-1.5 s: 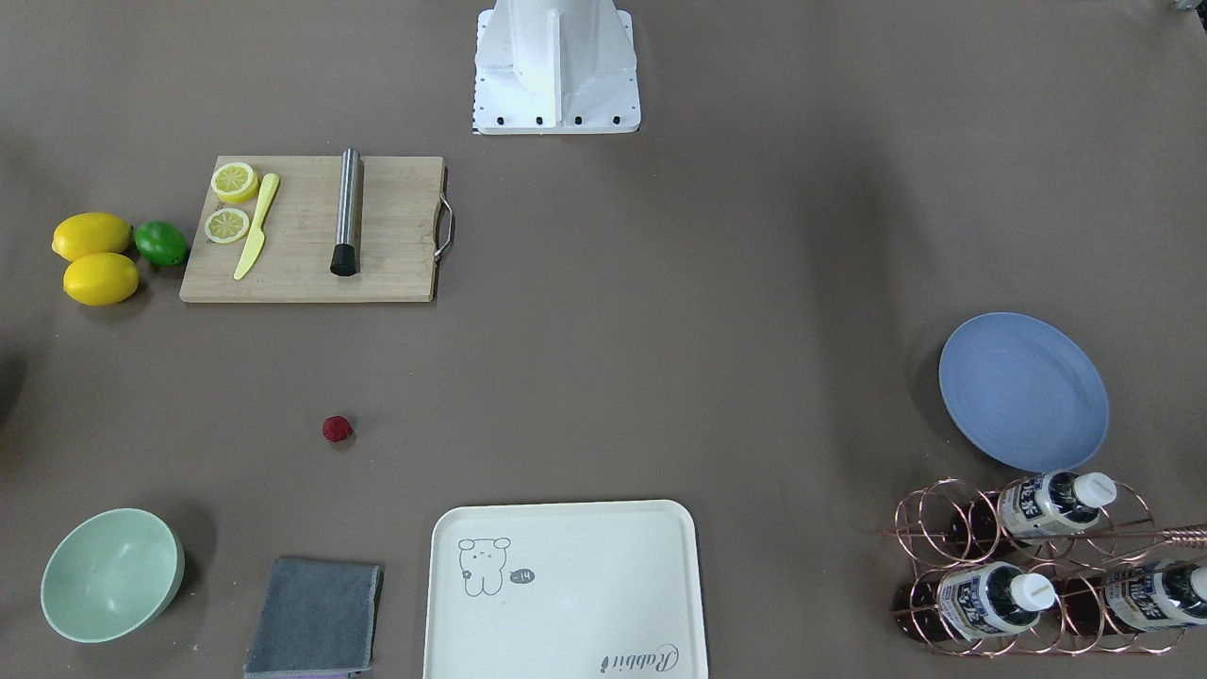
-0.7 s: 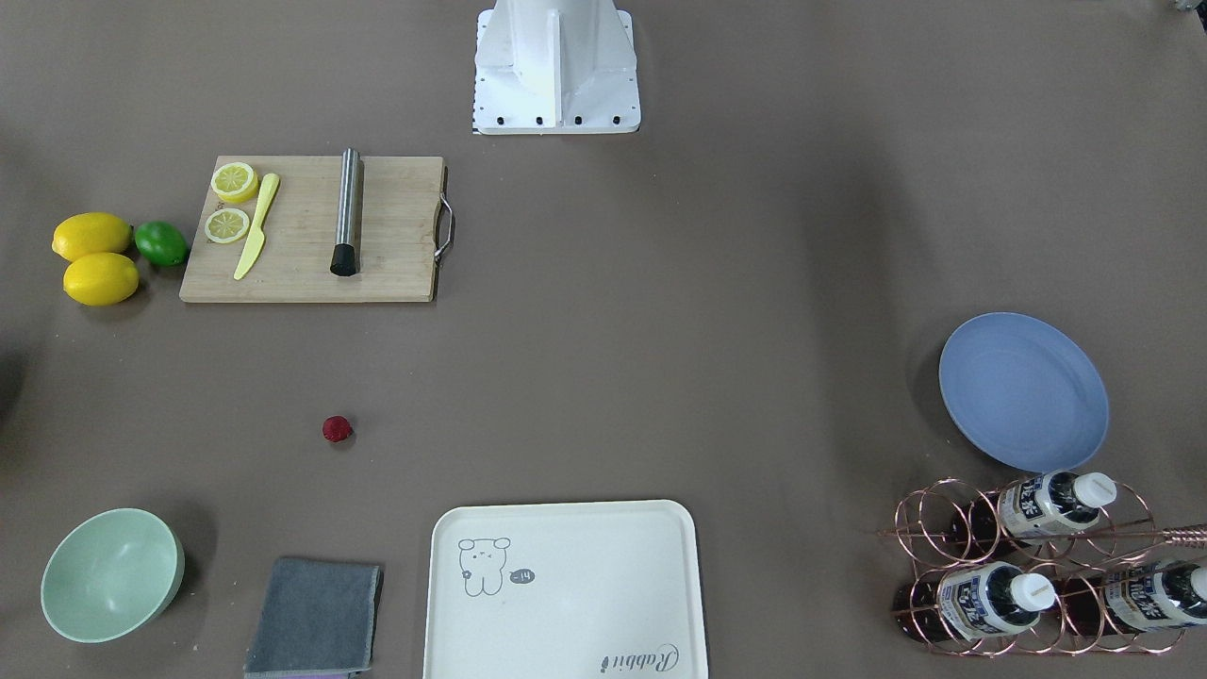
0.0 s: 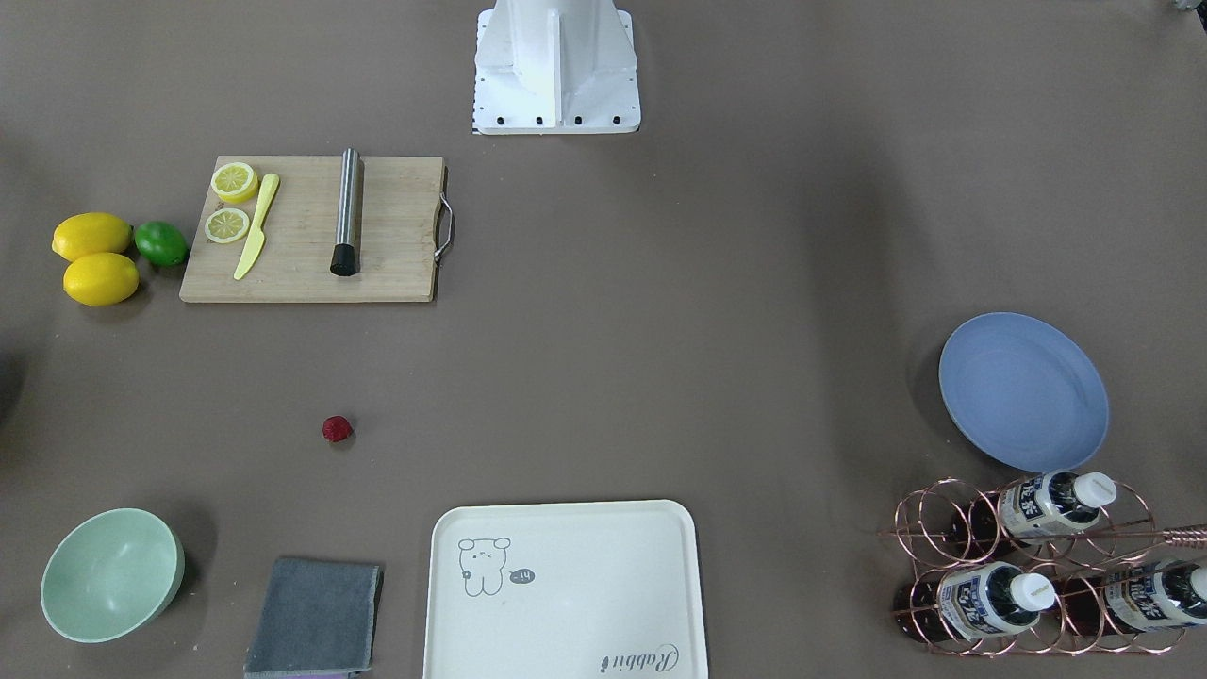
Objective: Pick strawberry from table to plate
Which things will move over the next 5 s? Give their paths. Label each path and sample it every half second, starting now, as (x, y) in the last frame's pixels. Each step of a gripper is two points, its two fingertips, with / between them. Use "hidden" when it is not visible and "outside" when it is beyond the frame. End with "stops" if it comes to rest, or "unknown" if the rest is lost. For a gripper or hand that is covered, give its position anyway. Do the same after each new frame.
robot's left gripper: outside outside outside outside outside outside outside outside/(1132, 390) (1154, 416)/(1083, 400) (1141, 408)/(1073, 393) (1134, 401)/(1068, 386)
robot's right gripper: outside outside outside outside outside outside outside outside outside outside (15, 382)/outside

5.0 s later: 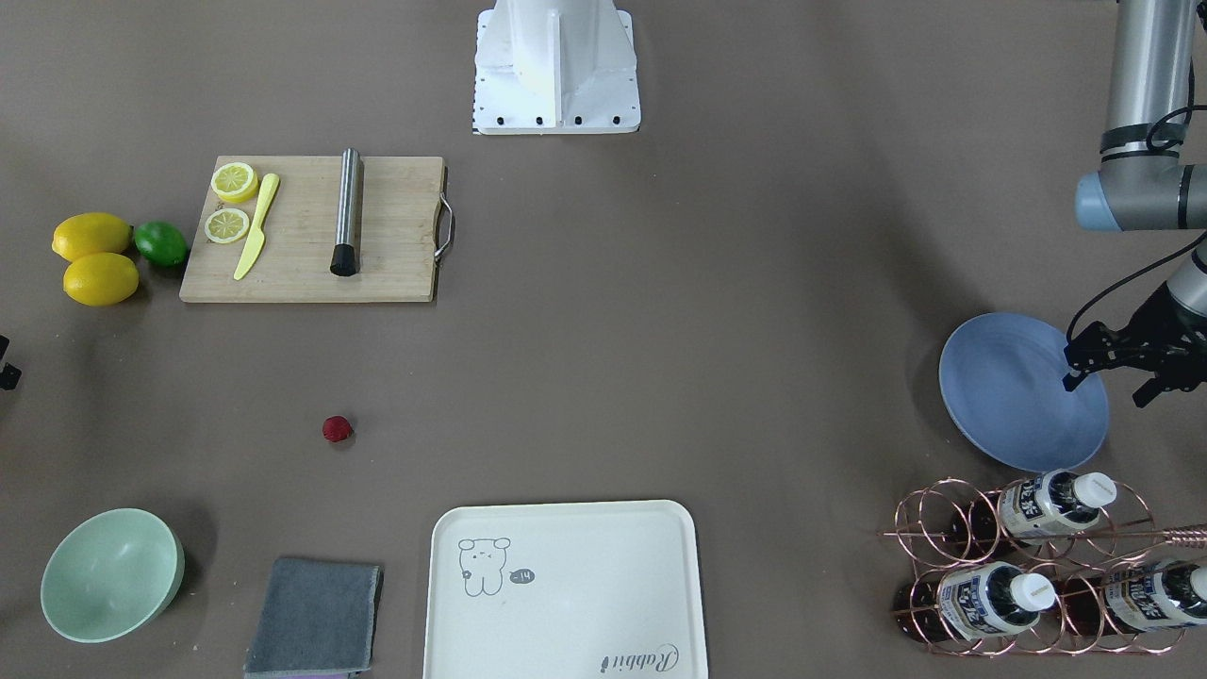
blue plate: (1024, 392) (1024, 392) (1024, 392) (1019, 390) (999, 380) (979, 371) (948, 359) (906, 345) (763, 314) (641, 287) (563, 269)
robot's left gripper: (1134, 401)/(1068, 386) (1130, 400)/(1068, 387) (1112, 399)/(1067, 389) (1103, 395)/(1065, 387) (1083, 389)/(1069, 386) (1056, 380)/(1049, 378) (1038, 357)/(1036, 357) (988, 340)/(986, 340) (820, 309)/(818, 309) (699, 271)/(697, 271) (628, 254)/(625, 254)
robot's right gripper: (13, 382)/outside (26, 390)/outside (33, 393)/outside (33, 393)/outside (33, 394)/outside (32, 393)/outside (32, 392)/outside (31, 390)/outside (39, 387)/outside (133, 381)/(52, 394) (240, 394)/(162, 404)

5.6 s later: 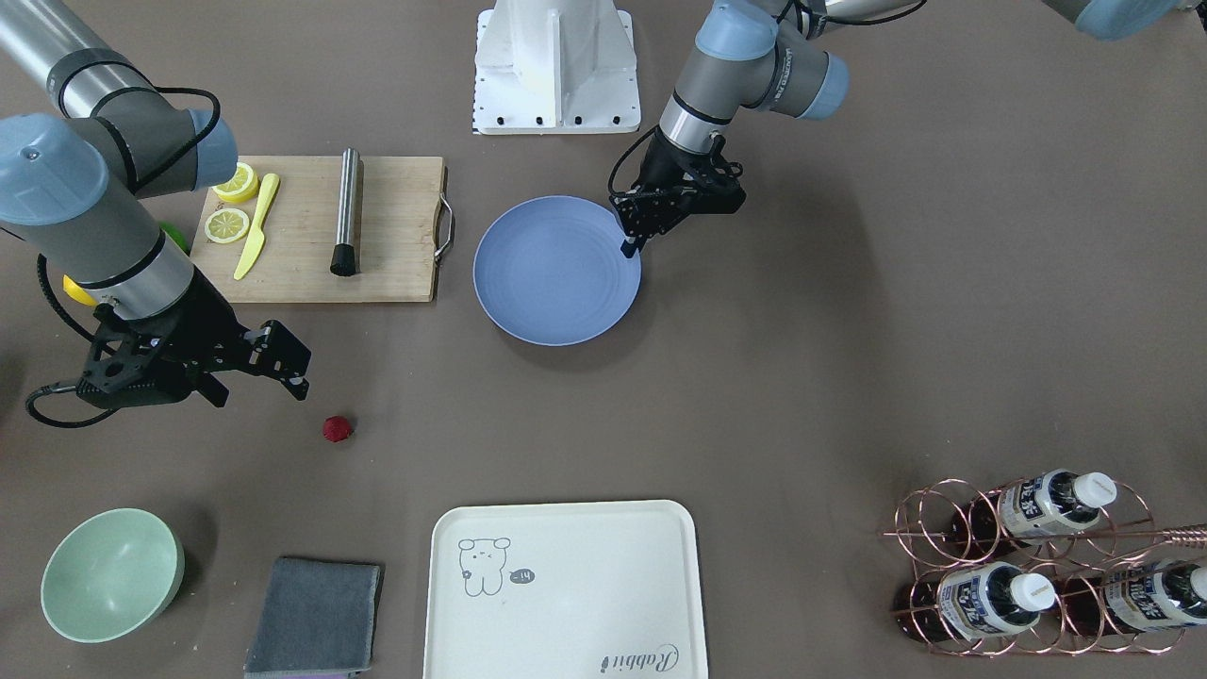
red strawberry: (338, 430) (338, 430) (338, 430) (338, 430) (338, 430) (338, 430) (338, 430) (338, 430) (340, 420) (344, 404) (390, 368)
robot's left gripper: (632, 253)/(629, 253) (650, 260)/(636, 261) (685, 248)/(634, 249) (714, 256)/(662, 257) (748, 265)/(694, 266) (769, 270)/(716, 272) (772, 272)/(719, 273) (772, 272)/(718, 273) (774, 273)/(720, 275) (832, 304)/(778, 310) (972, 322)/(909, 321)
robot's right gripper: (302, 395)/(228, 402) (316, 392)/(243, 399) (335, 394)/(263, 399) (357, 407)/(286, 410) (358, 421)/(289, 425) (372, 431)/(312, 434) (368, 433)/(321, 436) (364, 435)/(320, 437) (341, 444)/(316, 445) (345, 422)/(318, 423) (404, 374)/(377, 377)

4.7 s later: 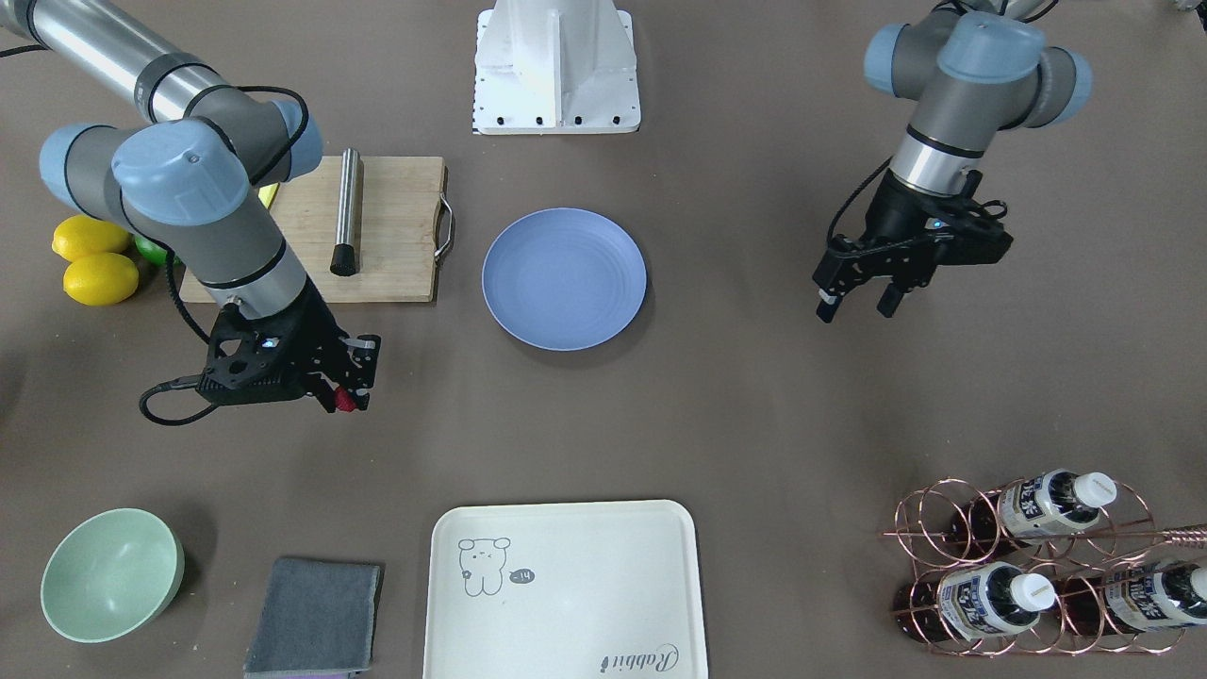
red strawberry: (345, 398) (414, 352) (479, 302) (543, 252) (557, 256) (554, 264) (549, 272) stops
robot's left gripper: (879, 314)/(822, 319) (1006, 327)/(942, 326) (1096, 338)/(1029, 336) (1189, 338)/(1113, 330) outside/(1141, 325) outside/(1142, 324) outside/(1142, 323) outside/(1148, 320) outside/(1164, 307) outside/(1198, 286) outside
robot's right gripper: (364, 406)/(337, 408) (428, 360)/(402, 364) (504, 310)/(479, 313) (557, 261)/(534, 264) (571, 263)/(549, 266) (582, 266)/(547, 271) (562, 242)/(492, 247) (409, 248)/(326, 245) (160, 269)/(62, 271) outside outside

